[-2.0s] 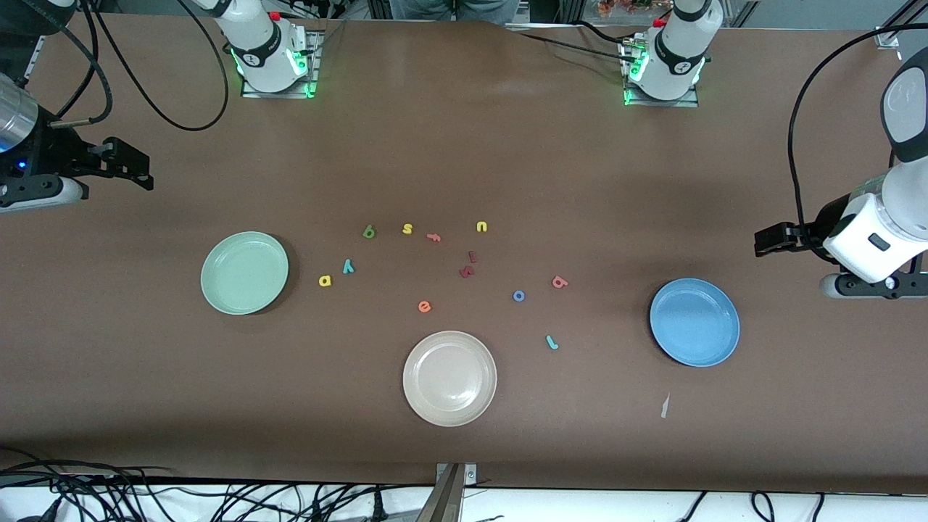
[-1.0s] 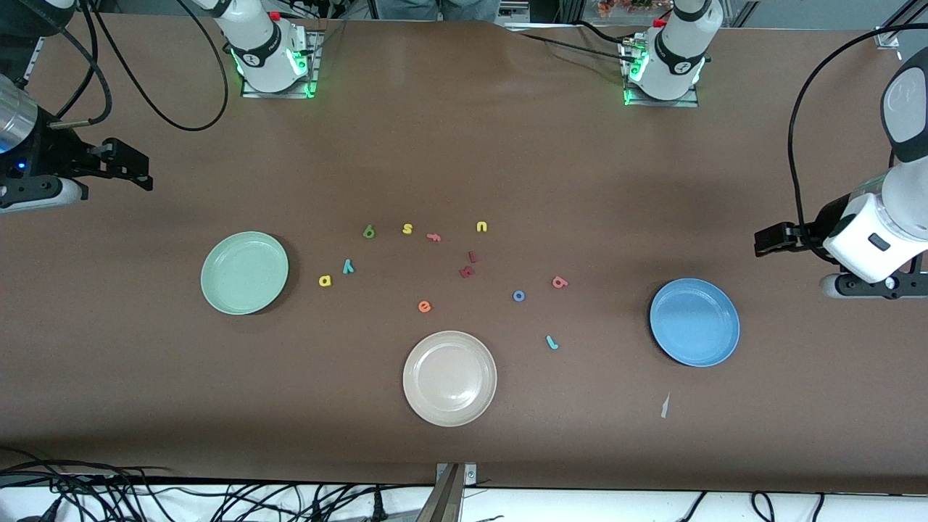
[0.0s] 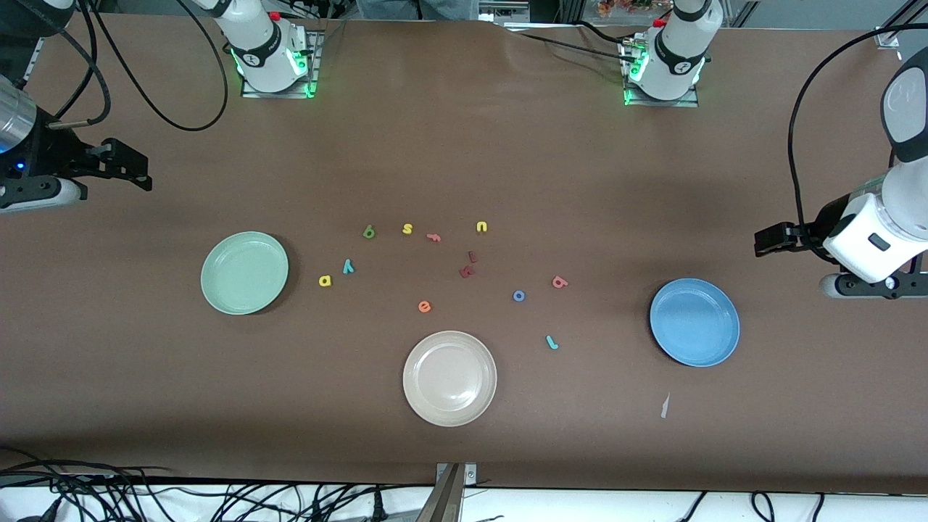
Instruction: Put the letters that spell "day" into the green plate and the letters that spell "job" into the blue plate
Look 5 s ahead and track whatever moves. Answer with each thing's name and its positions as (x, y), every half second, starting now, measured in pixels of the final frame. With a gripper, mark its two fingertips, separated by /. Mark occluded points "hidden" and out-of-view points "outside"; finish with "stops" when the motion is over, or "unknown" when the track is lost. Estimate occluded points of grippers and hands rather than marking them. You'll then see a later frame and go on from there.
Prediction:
robot's left gripper: (758, 250)/(815, 250) (758, 250)/(815, 250) (757, 250)/(814, 250) (698, 252)/(751, 246) (613, 290)/(658, 275) (561, 324)/(598, 305) (541, 346)/(572, 326) (535, 351)/(566, 332) (533, 348)/(561, 332) (541, 345)/(554, 338) (545, 343)/(549, 341)
robot's right gripper: (89, 194)/(148, 186) (89, 194)/(148, 186) (89, 194)/(148, 186) (89, 194)/(148, 186) (90, 195)/(148, 186) (93, 196)/(152, 188) (118, 193)/(177, 183) (131, 199)/(191, 188) (150, 211)/(208, 198) (154, 209)/(210, 196) (132, 201)/(188, 189)

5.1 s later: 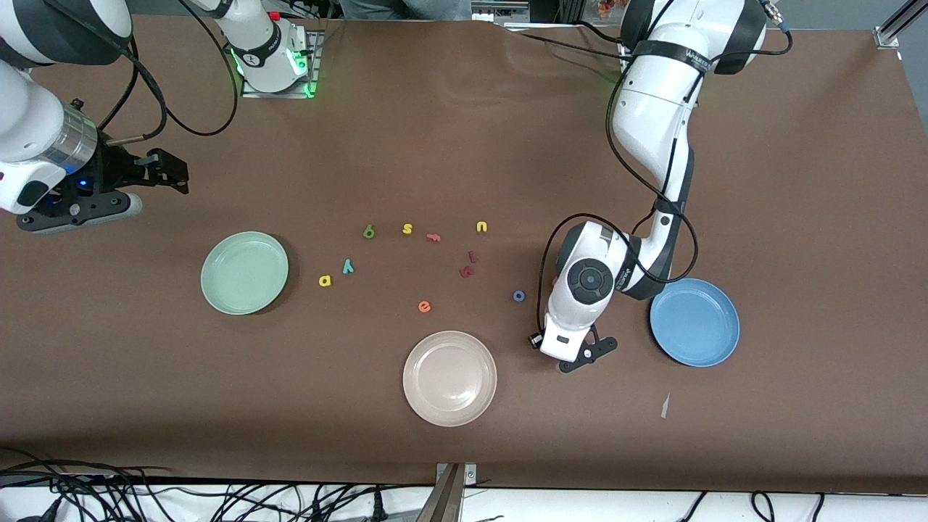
robot's left gripper: (548, 341)/(552, 339) (592, 336)/(597, 335) (657, 323)/(662, 323) (671, 309)/(686, 311) (627, 304)/(665, 305) (573, 293)/(609, 285) (556, 291)/(589, 275) (546, 291)/(576, 272) (542, 285)/(569, 267) (546, 285)/(565, 272) (551, 283)/(560, 277)
robot's right gripper: (127, 201)/(184, 189) (140, 207)/(194, 195) (160, 227)/(211, 215) (219, 265)/(264, 257) (258, 299)/(299, 291) (280, 306)/(319, 300) (301, 295)/(337, 289) (301, 284)/(336, 279) (304, 280)/(336, 275) (312, 283)/(341, 277) (313, 283)/(339, 278)

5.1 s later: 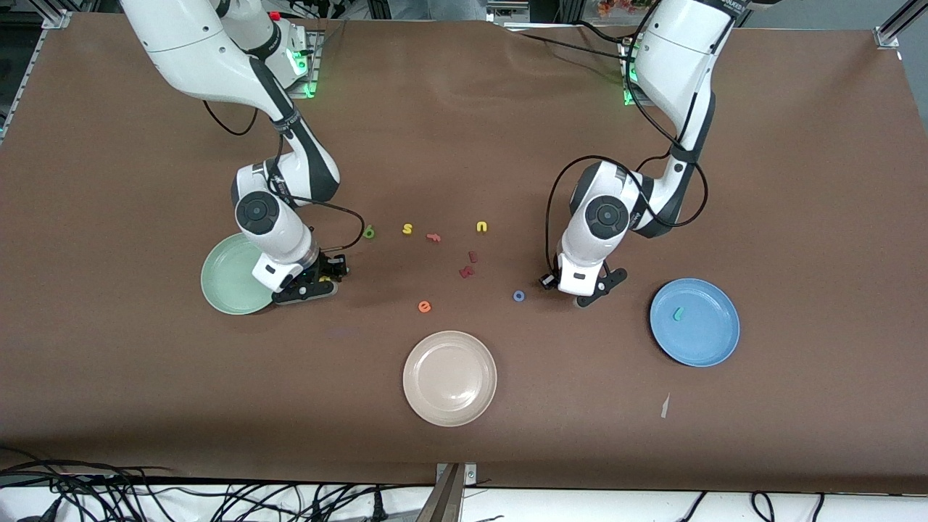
robot's left gripper: (551, 283)/(560, 277) (558, 287)/(568, 282) (622, 302)/(633, 300) (659, 309)/(672, 310) (663, 320)/(684, 322) (607, 325)/(644, 316) (545, 306)/(580, 290) (522, 295)/(555, 278) (506, 299)/(537, 282) (506, 298)/(529, 286) (508, 296)/(526, 286)
robot's right gripper: (314, 283)/(338, 278) (319, 284)/(329, 282) (289, 289)/(300, 287) (243, 282)/(257, 279) (261, 278)/(289, 273) (313, 275)/(340, 272) (324, 273)/(349, 271) (328, 273)/(349, 271) stops

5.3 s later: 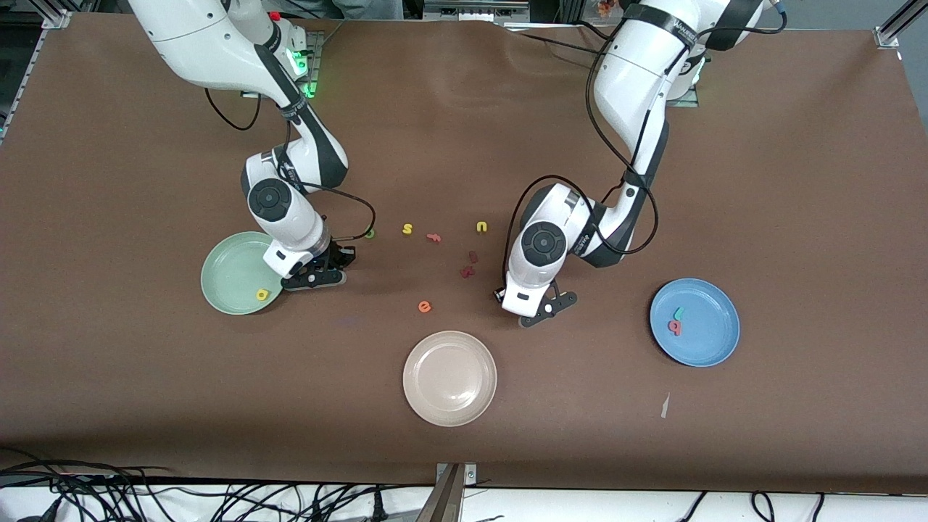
robot's left gripper: (511, 296)/(524, 289) (512, 295)/(522, 290) (559, 312)/(571, 310) (642, 313)/(655, 314) (672, 307)/(685, 309) (672, 313)/(705, 319) (673, 299)/(720, 303) (720, 252)/(775, 255) (721, 217)/(780, 218) (747, 224)/(805, 224) (751, 225)/(808, 226)
robot's right gripper: (334, 269)/(340, 269) (322, 273)/(326, 272) (254, 274)/(258, 273) (251, 264)/(274, 259) (309, 252)/(332, 252) (349, 242)/(370, 247) (360, 239)/(380, 245) (358, 236)/(379, 242) (359, 235)/(378, 241) (363, 235)/(373, 238) (312, 244)/(323, 245)

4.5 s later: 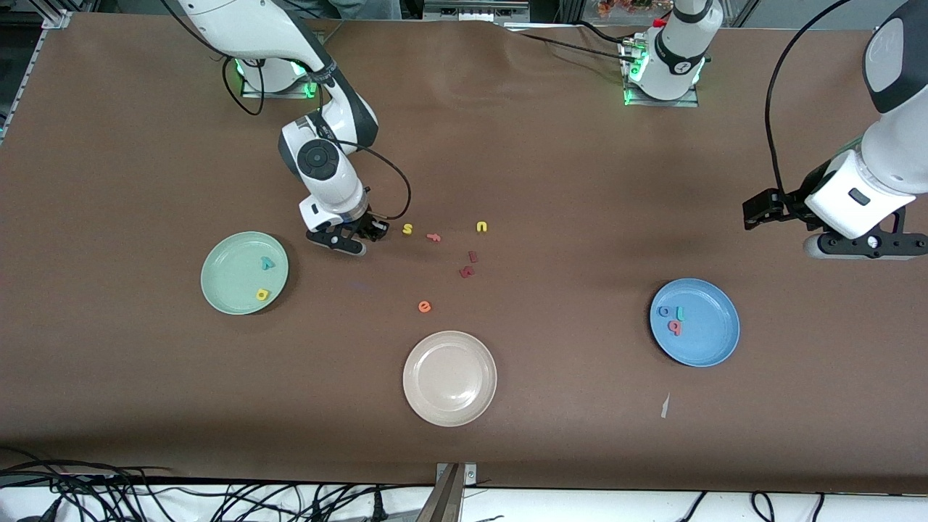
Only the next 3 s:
robot's right gripper: (363, 235)/(373, 238) (304, 246)/(316, 247) (231, 259)/(246, 257) (204, 267)/(246, 262) (167, 253)/(216, 248) (141, 200)/(195, 193) (146, 201)/(199, 188)

